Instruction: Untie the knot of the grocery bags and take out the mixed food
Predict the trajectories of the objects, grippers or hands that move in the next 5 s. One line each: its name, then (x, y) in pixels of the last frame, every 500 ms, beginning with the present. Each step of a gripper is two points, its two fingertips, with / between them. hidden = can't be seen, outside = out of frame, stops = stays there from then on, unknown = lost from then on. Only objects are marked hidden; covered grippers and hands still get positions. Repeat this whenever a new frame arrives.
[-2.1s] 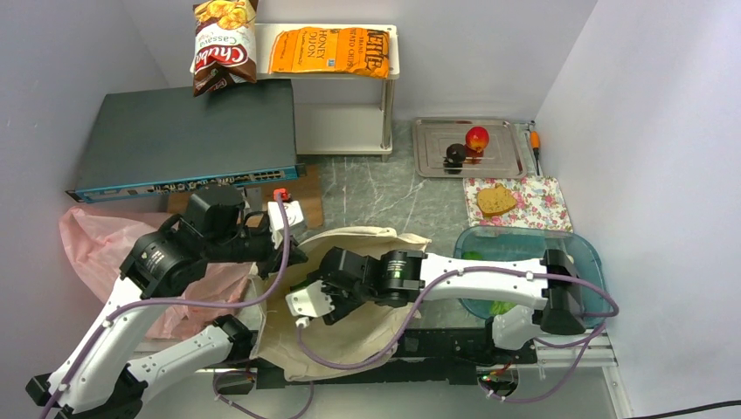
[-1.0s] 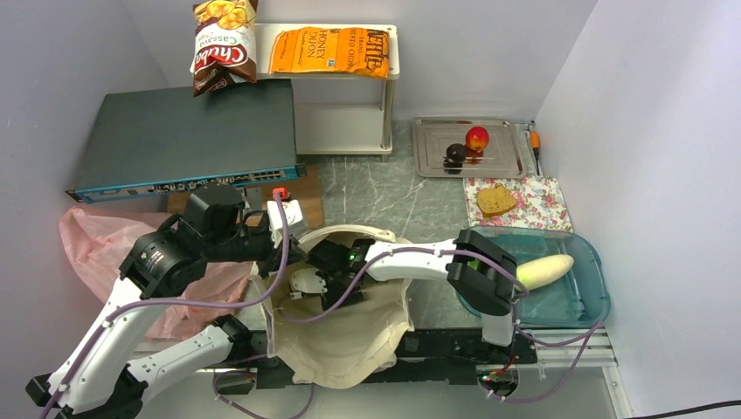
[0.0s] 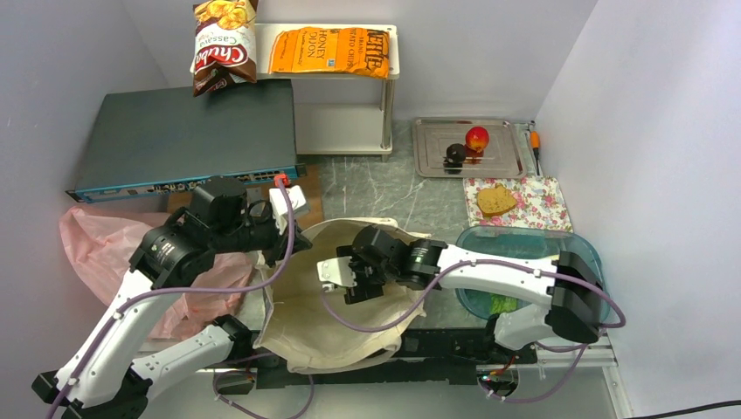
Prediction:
beige canvas tote bag: (337, 296) (337, 297) (334, 292) (330, 268) (328, 249) (328, 247) (328, 245) (328, 245) (330, 241) (331, 241) (331, 273)
green glass bottle: hidden hidden (344, 262) (347, 255) (349, 246) (347, 225) (347, 205) (349, 199) (350, 233) (350, 252) (346, 263)
robot's left gripper: (312, 243)/(312, 244) (307, 226)/(319, 259) (304, 217)/(310, 261) (326, 239)/(322, 281) (326, 226)/(336, 266) (337, 224)/(348, 264) (332, 215)/(350, 251) (339, 212)/(347, 228) (336, 217)/(338, 234) (338, 219)/(338, 219) (326, 291)/(321, 301)
robot's right gripper: (357, 287)/(352, 259) (362, 289)/(358, 261) (354, 279)/(355, 251) (350, 265)/(358, 239) (351, 259)/(360, 234) (345, 238)/(357, 214) (344, 217)/(358, 197) (346, 208)/(359, 190) (373, 233)/(384, 195) (364, 241)/(370, 203) (371, 286)/(368, 252)

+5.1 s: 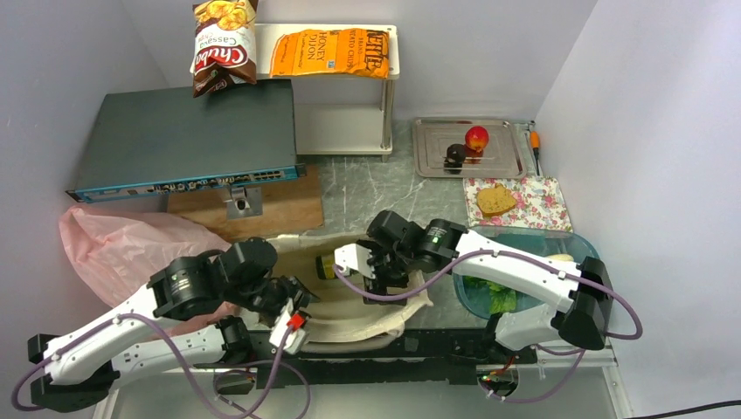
beige canvas tote bag: (332, 291) (324, 291) (329, 281) (331, 284) (331, 282) (334, 276) (340, 270) (341, 265) (336, 253) stops
green glass bottle: (344, 267) (346, 274) (348, 270) (352, 267) (352, 271) (348, 274) (346, 271) (346, 262) (343, 246) (346, 229) (351, 220)
robot's left gripper: (320, 301)/(312, 316) (314, 317)/(303, 331) (327, 295)/(317, 316) (345, 269)/(337, 297) (346, 257)/(342, 287) (344, 259)/(342, 289) (339, 264)/(338, 288) (349, 250)/(350, 277) (341, 244)/(345, 271) (347, 226)/(357, 252) (350, 223)/(361, 247)
robot's right gripper: (381, 303)/(376, 268) (361, 296)/(357, 262) (356, 283)/(355, 250) (366, 260)/(370, 220) (384, 246)/(397, 209) (385, 245)/(399, 208) (385, 245)/(399, 208) (381, 239)/(397, 203) (375, 237)/(391, 201) (352, 219)/(372, 191) (346, 195)/(363, 180)

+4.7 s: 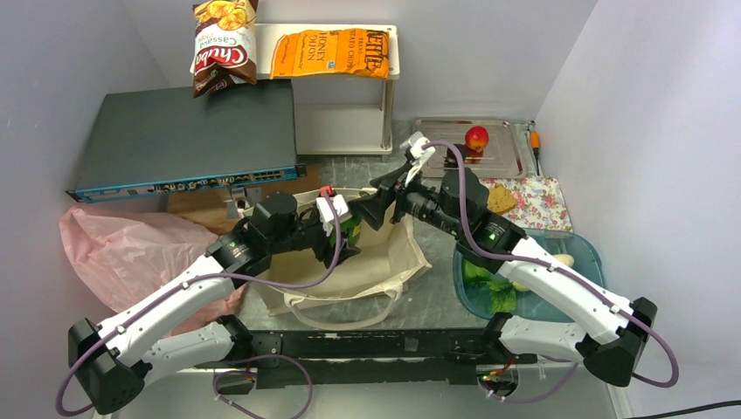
beige canvas tote bag: (335, 253) (335, 253) (335, 253) (333, 255) (330, 259) (328, 276) (327, 292) (323, 299) stops
green glass bottle: (351, 221) (351, 219) (351, 215) (354, 199) (357, 174) (359, 158) (358, 150) (348, 134) (343, 117) stops
robot's left gripper: (349, 224)/(360, 249) (351, 219)/(363, 243) (352, 216)/(364, 241) (336, 210)/(351, 247) (322, 255)/(322, 292) (316, 287)/(302, 317) (312, 291)/(296, 320) (306, 295)/(292, 324) stops
robot's right gripper: (349, 201)/(369, 182) (346, 198)/(360, 185) (346, 193)/(352, 187) (350, 197)/(357, 189) (355, 142)/(363, 133) (373, 109)/(382, 104) (349, 128)/(356, 123) (339, 114)/(346, 108) (337, 94)/(343, 90) (335, 99)/(343, 93) (328, 100)/(348, 85)

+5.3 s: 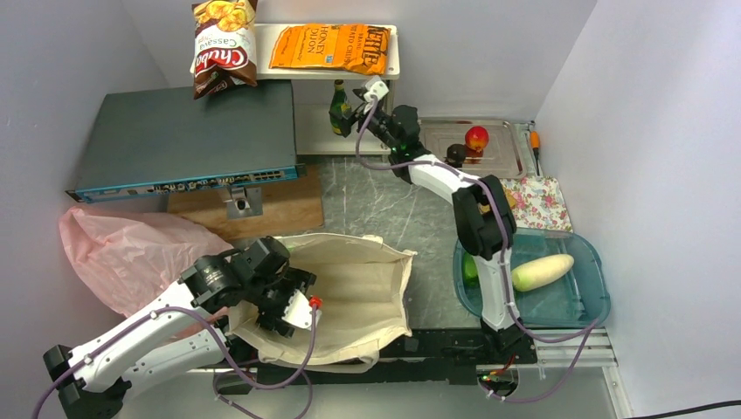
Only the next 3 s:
beige canvas tote bag: (324, 300) (328, 286) (328, 263) stops
robot's left gripper: (306, 289)/(292, 322) (316, 259)/(309, 299) (331, 204)/(339, 240) (323, 193)/(332, 234) (304, 166)/(322, 208) (201, 106)/(241, 125) (165, 137)/(209, 144)
robot's right gripper: (329, 112)/(350, 92) (338, 121)/(361, 92) (379, 131)/(406, 99) (394, 147)/(423, 118) (405, 143)/(438, 119) (461, 114)/(500, 107) (486, 120)/(521, 121)

